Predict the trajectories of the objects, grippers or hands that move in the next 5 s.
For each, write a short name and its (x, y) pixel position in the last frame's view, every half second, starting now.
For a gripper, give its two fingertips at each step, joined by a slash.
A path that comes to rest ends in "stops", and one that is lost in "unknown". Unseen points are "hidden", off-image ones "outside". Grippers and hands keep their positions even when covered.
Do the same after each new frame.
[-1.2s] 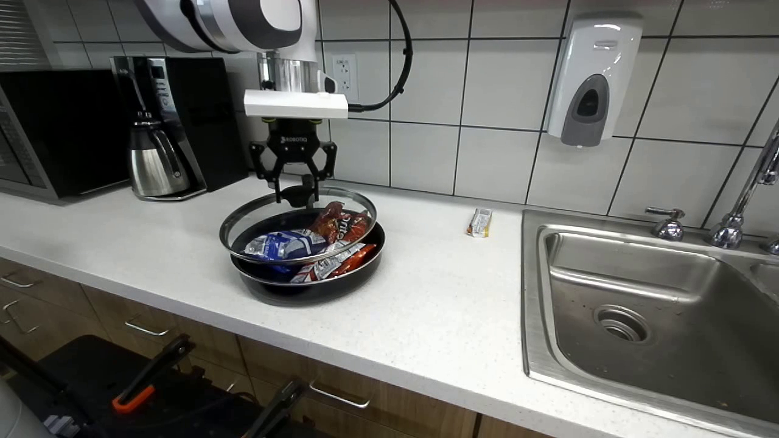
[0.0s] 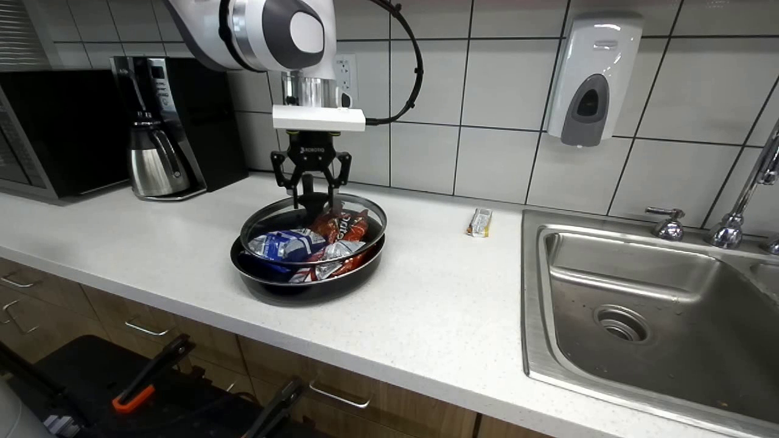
glass lid with black knob: (314, 227) (310, 228) (304, 231) (304, 234) (306, 237) stops
gripper: (329, 206)/(298, 208) (327, 206)/(297, 208) (319, 209)/(287, 210) (323, 211)/(290, 211) (324, 215)/(292, 215) (323, 218)/(290, 218) (323, 219)/(290, 221) (324, 219)/(291, 221) (329, 213)/(281, 216) (328, 204)/(280, 207) (326, 181)/(277, 185)

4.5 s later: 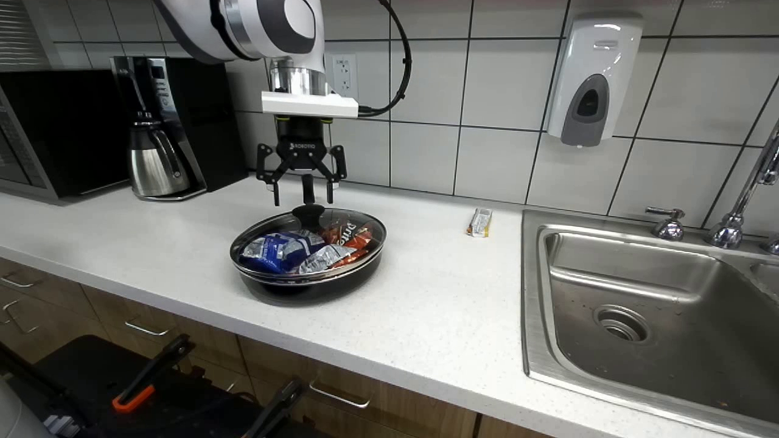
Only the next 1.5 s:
gripper: (328, 202)/(280, 205) (325, 180)/(277, 184) (320, 174)/(270, 179) (320, 175)/(270, 180)

